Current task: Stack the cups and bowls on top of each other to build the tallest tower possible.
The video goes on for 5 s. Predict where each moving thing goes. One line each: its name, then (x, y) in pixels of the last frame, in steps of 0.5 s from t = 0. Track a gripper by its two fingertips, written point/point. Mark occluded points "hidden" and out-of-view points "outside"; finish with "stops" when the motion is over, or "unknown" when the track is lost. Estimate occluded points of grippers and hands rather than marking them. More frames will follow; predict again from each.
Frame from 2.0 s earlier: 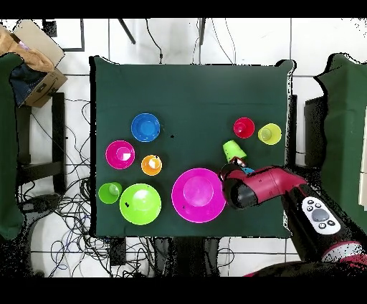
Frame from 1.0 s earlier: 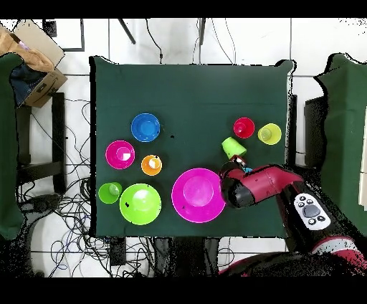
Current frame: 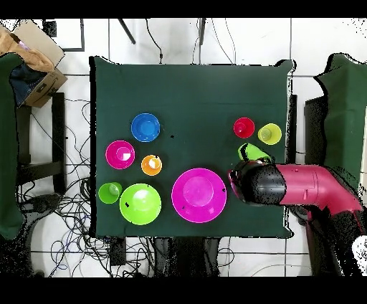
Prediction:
green cup: (254, 157) (245, 158) (229, 166) (213, 184) (206, 190) (210, 185) (216, 184) (216, 185) (215, 186) (212, 186) (209, 188)
robot gripper: (260, 161)/(256, 164) (252, 161)/(248, 165) (234, 169)/(231, 173) (219, 187)/(216, 191) (212, 193)/(208, 197) (216, 188)/(213, 192) (221, 187)/(218, 191) (222, 188)/(218, 192) (221, 189)/(217, 193) (217, 190)/(214, 194) (214, 192)/(210, 196)

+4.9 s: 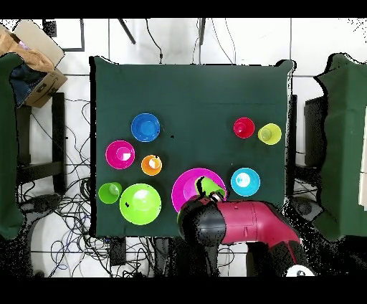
green cup: (210, 188) (207, 189) (206, 194) (204, 197) (202, 195) (205, 197) (205, 197) (206, 198) (206, 197) (207, 195) (203, 189)
robot gripper: (214, 192)/(211, 196) (211, 194)/(208, 197) (210, 198)/(206, 202) (206, 200)/(204, 204) (205, 199)/(202, 202) (207, 201)/(204, 204) (208, 201)/(203, 204) (210, 201)/(200, 205) (210, 200)/(200, 204) (211, 195)/(201, 199) (211, 188)/(201, 192)

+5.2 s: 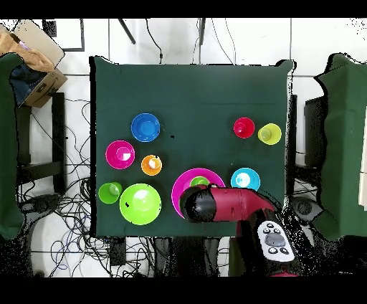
robot gripper: (211, 185)/(201, 189) (210, 180)/(200, 184) (214, 179)/(203, 183) (216, 182)/(204, 186) (202, 190)/(189, 194) (188, 199)/(176, 202) (181, 202)/(168, 205) (177, 202)/(164, 205) (176, 203)/(164, 207) (172, 207)/(161, 210) (167, 213)/(156, 216)

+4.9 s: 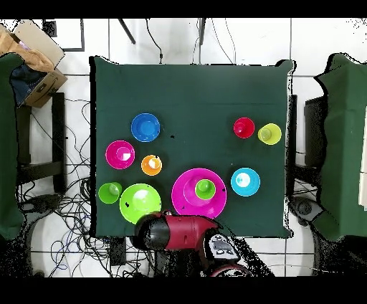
robot gripper: (167, 212)/(157, 215) (163, 216)/(153, 219) (165, 217)/(154, 220) (167, 216)/(157, 218) (164, 214)/(154, 217) (164, 213)/(155, 216) (163, 210)/(153, 212) (160, 201)/(148, 201) (169, 182)/(156, 181) (185, 163)/(173, 164) (169, 173)/(157, 178)

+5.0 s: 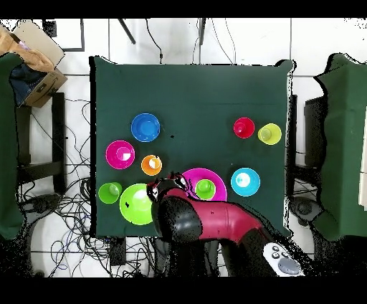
robot gripper: (170, 173)/(158, 177) (158, 176)/(147, 181) (154, 179)/(143, 185) (154, 183)/(144, 189) (158, 187)/(149, 193) (159, 189)/(149, 195) (161, 191)/(152, 198) (164, 192)/(155, 199) (161, 193)/(152, 199) (160, 196)/(151, 202) (162, 198)/(153, 203)

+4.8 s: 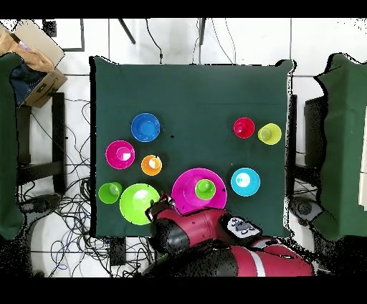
lime green bowl: (140, 204) (140, 204) (141, 204) (143, 202) (140, 208) (143, 207) (151, 209) (160, 211) (170, 209) (199, 207) (201, 212)
robot gripper: (161, 197)/(153, 202) (162, 199)/(154, 204) (163, 201)/(155, 206) (161, 203)/(154, 208) (158, 204)/(155, 206) (160, 204)/(157, 206) (168, 206)/(165, 208) (178, 209)/(175, 210) (187, 207)/(183, 208) (218, 208)/(214, 209) (219, 212)/(216, 212)

